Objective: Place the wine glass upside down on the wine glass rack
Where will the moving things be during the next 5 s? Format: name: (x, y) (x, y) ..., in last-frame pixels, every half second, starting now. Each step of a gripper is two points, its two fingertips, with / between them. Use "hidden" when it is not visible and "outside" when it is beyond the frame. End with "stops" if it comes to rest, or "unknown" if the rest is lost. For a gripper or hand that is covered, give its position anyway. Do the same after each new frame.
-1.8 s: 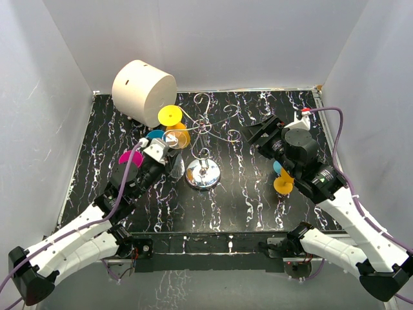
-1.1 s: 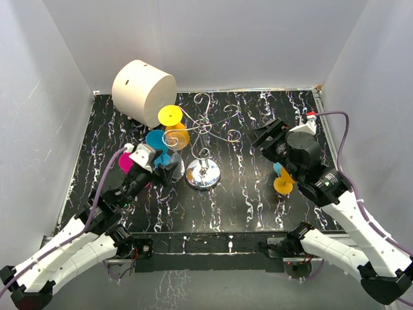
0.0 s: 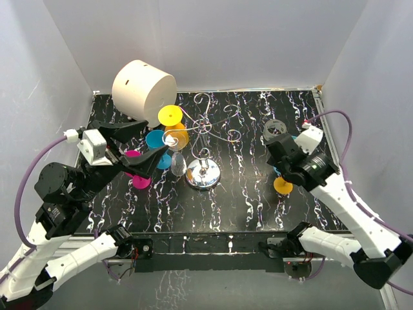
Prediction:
orange wine glass: (288, 174) (288, 173) (289, 163) (304, 138) (311, 116) (297, 106) (282, 101) (277, 99) (270, 97) (265, 97) (245, 99)
robot's left gripper: (150, 121)/(169, 143) (158, 122)/(176, 144) (164, 119)/(182, 148) (197, 123)/(204, 148) (222, 108)/(229, 114) (246, 108)/(253, 103) (263, 96)/(271, 92) (255, 83)/(258, 81) (254, 80)/(255, 79) (248, 77)/(248, 76) (244, 80)/(245, 80)
robot's right gripper: (277, 158)/(293, 167) (281, 164)/(286, 165) (285, 153)/(287, 154) (309, 128)/(311, 130) (325, 112)/(325, 113) (317, 103)/(317, 104) (299, 102)/(299, 102) (296, 104)/(296, 105) (287, 107)/(286, 107) (283, 109)/(282, 110) (277, 117)/(280, 121)

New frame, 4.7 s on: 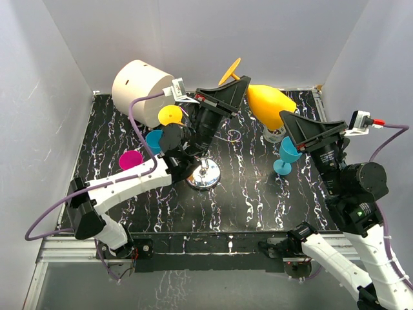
orange wine glass: (264, 98) (233, 100) (227, 130) (222, 160) (224, 164) (227, 164) (228, 161) (227, 158) (225, 156) (218, 152) (209, 153)
robot's left gripper: (248, 77)/(248, 77) (223, 80)/(225, 81) (220, 117)/(221, 120) (231, 152)/(231, 154) (234, 154)/(235, 156) (237, 154)/(238, 156) (236, 150)/(239, 157) (223, 138)/(233, 158) (198, 133)/(211, 154) (181, 131)/(198, 141) (175, 135)/(191, 141)
robot's right gripper: (282, 109)/(281, 113) (271, 126)/(278, 129) (268, 122)/(279, 126) (259, 124)/(270, 127) (244, 137)/(249, 141) (241, 144)/(242, 146) (239, 144)/(239, 145) (238, 139)/(238, 140) (233, 136)/(234, 137) (224, 132)/(224, 133) (213, 135)/(213, 136)

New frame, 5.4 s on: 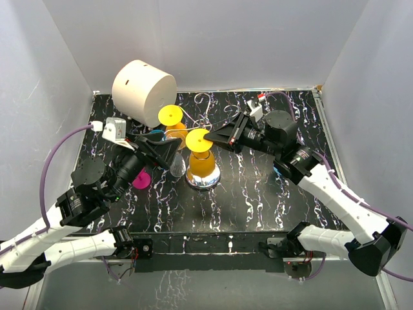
orange wine glass: (201, 156) (196, 158) (199, 158) (201, 161) (207, 163) (211, 162) (208, 164) (204, 167) stops
robot's left gripper: (165, 133)/(181, 138) (161, 131)/(178, 136) (158, 130)/(177, 134) (155, 129)/(175, 132) (153, 129)/(174, 130) (152, 129)/(173, 130) (152, 126)/(174, 128) (140, 122)/(164, 124) (136, 121)/(160, 127) (143, 119)/(169, 132) (143, 118)/(169, 131)
robot's right gripper: (205, 135)/(206, 136) (198, 139)/(199, 140) (201, 140)/(202, 141) (204, 144)/(204, 145) (209, 147)/(210, 148) (212, 144)/(213, 145) (213, 141)/(219, 147) (219, 138)/(228, 146) (246, 121)/(256, 130) (286, 130)/(303, 142) (291, 131)/(307, 142)

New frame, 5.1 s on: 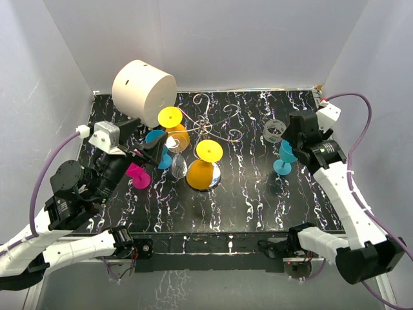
blue wine glass: (289, 154) (289, 155) (290, 156) (293, 157) (307, 143) (314, 131) (327, 116) (334, 103) (321, 99) (306, 96) (296, 93)
robot's left gripper: (143, 119)/(168, 131) (134, 119)/(160, 131) (135, 119)/(161, 131) (139, 121)/(164, 134) (197, 116)/(215, 138) (240, 114)/(253, 134) (264, 115)/(278, 121) (268, 99)/(277, 93) (282, 97)/(286, 90) (283, 84)/(284, 79) (280, 77)/(280, 75)
robot's right gripper: (291, 133)/(306, 142) (284, 138)/(292, 142) (284, 144)/(288, 145) (287, 145)/(288, 146) (307, 132)/(309, 133) (317, 131)/(319, 132) (332, 121)/(334, 122) (347, 115)/(348, 115) (330, 106)/(331, 106) (319, 104)/(320, 104) (309, 105)/(310, 104)

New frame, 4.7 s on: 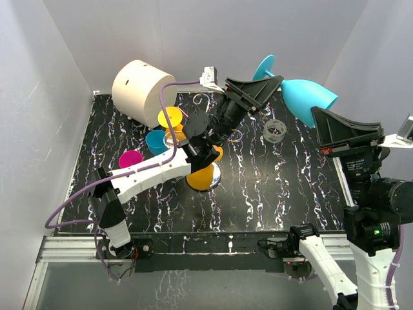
blue wine glass: (299, 94) (294, 92) (289, 91) (278, 91) (269, 94) (268, 99) (268, 103) (269, 106) (269, 108) (268, 110) (265, 113)
robot's left gripper: (281, 79)/(281, 76) (279, 75)/(279, 74) (274, 73)/(274, 72) (261, 66)/(263, 67) (271, 82)/(273, 84) (276, 94)/(278, 97) (274, 98)/(276, 101) (275, 99)/(277, 103) (277, 104)/(278, 107) (252, 96)/(264, 121) (202, 95)/(225, 115)
robot's right gripper: (314, 105)/(315, 104) (308, 106)/(309, 105) (306, 109)/(313, 107) (306, 110)/(319, 111) (301, 98)/(312, 102) (287, 96)/(294, 100) (283, 96)/(285, 99) (280, 95)/(280, 98) (279, 97)/(278, 98) (280, 96)/(280, 97) (269, 98)/(269, 99)

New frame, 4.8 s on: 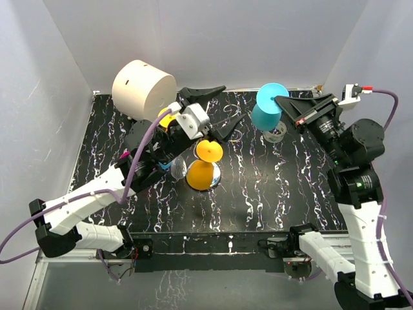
blue wine glass: (268, 110) (259, 119) (251, 113) (231, 109) (224, 110) (218, 114) (219, 117) (227, 120) (236, 122) (241, 119) (236, 117)
robot's left gripper: (226, 88)/(246, 112) (173, 109)/(197, 126) (138, 123)/(164, 132) (133, 124)/(159, 131) (133, 124)/(159, 131) (132, 124)/(159, 131) (135, 125)/(163, 132) (138, 125)/(167, 131) (134, 124)/(164, 128) (132, 122)/(163, 126) (130, 122)/(160, 126)
robot's right gripper: (276, 96)/(277, 97) (263, 101)/(263, 103) (253, 96)/(254, 98) (231, 90)/(231, 92) (224, 90)/(225, 91) (216, 96)/(217, 97) (218, 99)/(219, 100) (226, 102)/(227, 103) (233, 104)/(234, 105) (237, 101)/(238, 103) (231, 98)/(233, 100)

